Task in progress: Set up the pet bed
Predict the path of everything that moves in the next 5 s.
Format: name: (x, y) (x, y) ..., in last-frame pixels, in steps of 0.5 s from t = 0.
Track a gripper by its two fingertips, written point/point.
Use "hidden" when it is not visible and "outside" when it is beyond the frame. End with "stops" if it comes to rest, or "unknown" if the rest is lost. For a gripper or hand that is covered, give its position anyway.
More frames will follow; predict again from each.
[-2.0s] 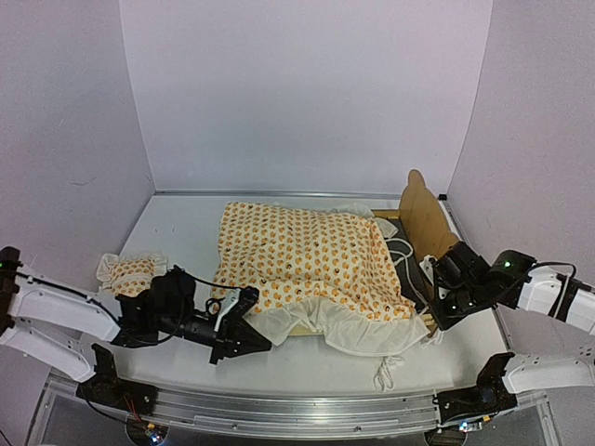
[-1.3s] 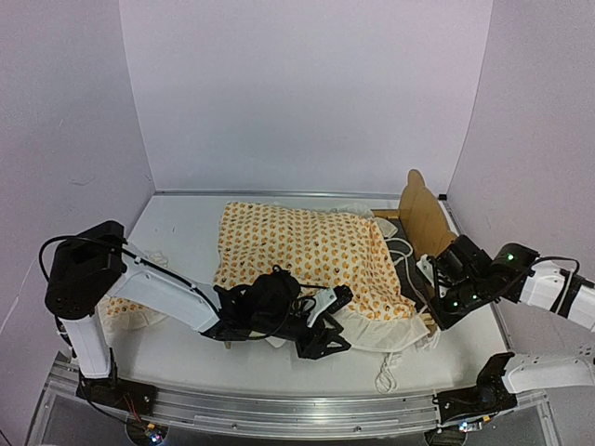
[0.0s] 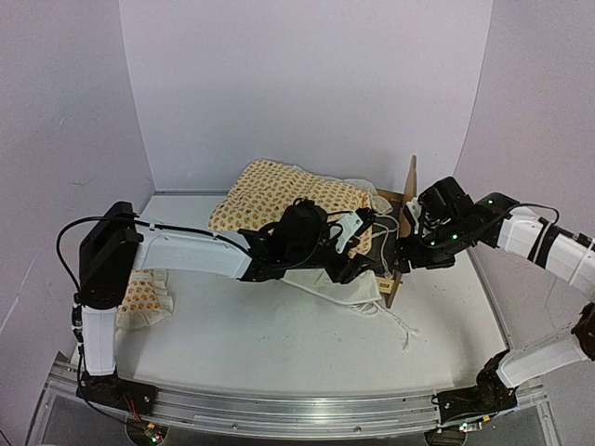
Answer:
wooden pet bed frame: (319, 233) (317, 232) (316, 231) (316, 231) (327, 230) (342, 230) stops
large orange-patterned ruffled cushion with ties: (297, 230) (297, 228) (302, 231) (310, 234) (323, 236) (335, 237) (338, 237) (338, 238) (340, 237) (345, 236) (346, 236)
robot's left gripper: (359, 245)/(374, 265) (357, 265)/(364, 274) (381, 270)/(381, 270) (371, 269)/(384, 284) (266, 200)/(289, 212) (234, 241)/(256, 241) (281, 281)/(301, 287) (246, 258)/(267, 269) (270, 298)/(275, 302) (296, 232)/(297, 232) (291, 237)/(291, 237)
robot's right gripper: (392, 265)/(421, 262) (397, 257)/(401, 257) (396, 255)/(398, 255) (398, 254)/(400, 254) (429, 251)/(431, 250) (427, 236)/(451, 220) (346, 287)/(367, 268) (330, 295)/(349, 279) (333, 308)/(352, 294) (293, 287)/(309, 284) (292, 271)/(303, 269)

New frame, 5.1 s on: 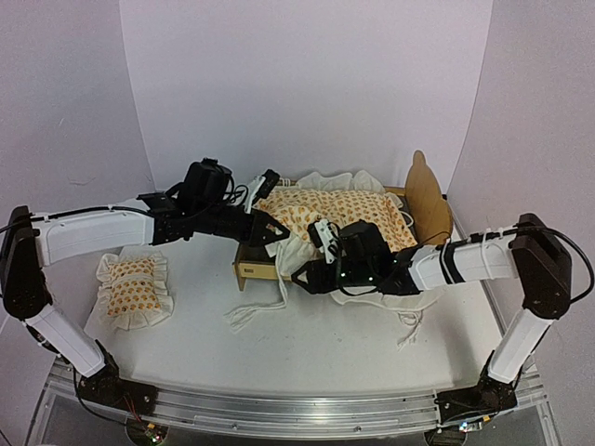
large orange-patterned ruffled cushion with ties: (346, 236) (346, 236) (346, 236) (346, 236) (343, 237) (340, 239) (337, 241) stops
robot's left gripper: (287, 234)/(288, 234) (285, 227)/(286, 228) (286, 228)/(287, 228) (284, 227)/(290, 230) (254, 242)/(263, 246) (260, 259)/(269, 264) (220, 260)/(230, 258) (225, 302)/(230, 302) (247, 300)/(249, 300) (252, 282)/(252, 282) (252, 277)/(252, 277)
robot's right gripper: (292, 278)/(307, 275) (278, 268)/(287, 266) (274, 260)/(284, 258) (274, 247)/(274, 247) (289, 244)/(289, 244) (265, 242)/(269, 247) (281, 301)/(296, 300) (266, 325)/(278, 320) (261, 324)/(270, 318) (254, 306)/(262, 300) (246, 300)/(249, 297)

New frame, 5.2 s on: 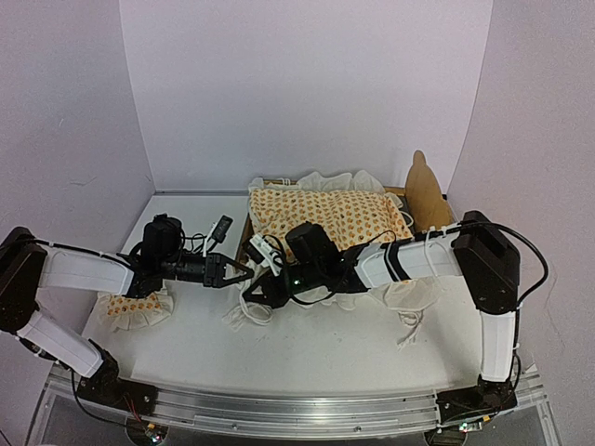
robot's left gripper: (252, 273)/(253, 273) (252, 267)/(252, 267) (238, 252)/(245, 254) (246, 270)/(249, 272) (246, 260)/(250, 261) (246, 260)/(250, 261) (246, 256)/(246, 256) (228, 226)/(229, 226) (258, 183)/(259, 184) (262, 159)/(262, 159) (262, 156)/(262, 156)
robot's right gripper: (245, 298)/(246, 296) (244, 295)/(245, 295) (255, 270)/(256, 270) (255, 252)/(256, 252) (254, 251)/(255, 251) (253, 249)/(254, 249) (257, 251)/(258, 252) (286, 263)/(287, 263) (336, 219)/(337, 219) stops

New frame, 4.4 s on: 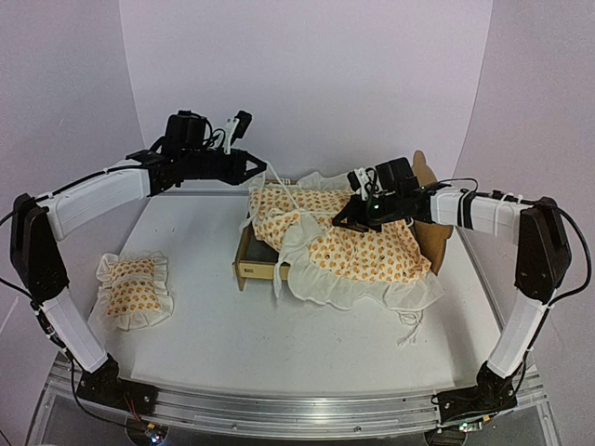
robot's left gripper: (264, 167)/(264, 167) (261, 154)/(261, 154) (265, 179)/(265, 179) (263, 173)/(263, 172) (268, 195)/(268, 195) (259, 221)/(260, 221) (252, 204)/(252, 204) (255, 194)/(256, 194) (264, 236)/(264, 236) (256, 246)/(265, 250) (238, 267)/(254, 278)

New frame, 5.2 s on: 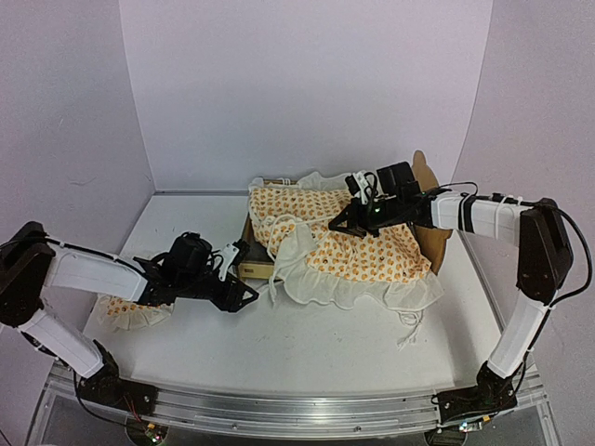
wooden pet bed frame: (346, 230) (346, 230) (346, 229) (346, 229) (346, 229) (346, 229) (346, 229) (347, 231) (350, 240) (360, 226) (360, 226)
large orange-patterned ruffled cushion with ties: (344, 240) (343, 240) (341, 240) (341, 240) (341, 240) (339, 240) (336, 241) (336, 242) (339, 251) (350, 240) (350, 240)
robot's left gripper: (242, 285)/(257, 296) (247, 281)/(263, 296) (248, 298)/(252, 302) (241, 293)/(248, 298) (256, 292)/(268, 302) (238, 304)/(239, 304) (200, 278)/(200, 278) (223, 316)/(223, 316) (237, 348)/(237, 348) (243, 347)/(243, 347) (246, 367)/(247, 367)
robot's right gripper: (331, 226)/(332, 227) (330, 226)/(331, 226) (323, 229)/(323, 229) (316, 230)/(317, 230) (318, 227)/(319, 227) (295, 245)/(296, 245) (263, 280)/(285, 271) (425, 205)/(458, 187) (437, 203)/(453, 200) (432, 182)/(442, 181) (352, 186)/(383, 164)

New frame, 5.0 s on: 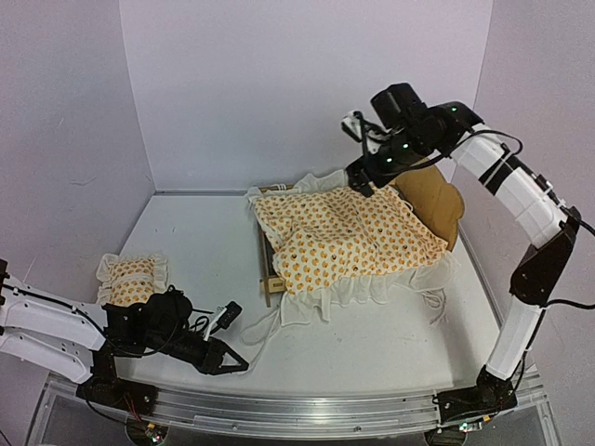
robot's left gripper: (246, 367)/(247, 367) (248, 372)/(248, 372) (248, 375)/(248, 375) (239, 367)/(240, 367) (227, 327)/(227, 327) (211, 303)/(211, 303) (199, 289)/(199, 290) (213, 300)/(213, 300) (220, 306)/(220, 306) (219, 308)/(219, 308) (216, 309)/(216, 309)
robot's right gripper: (352, 186)/(383, 164) (278, 239)/(296, 223) (285, 222)/(285, 222) (294, 188)/(299, 185) (315, 234)/(340, 216) (267, 302)/(281, 292) (295, 297)/(309, 291) (319, 285)/(331, 278) (277, 333)/(294, 312) (270, 356)/(274, 345) (282, 357)/(287, 343)

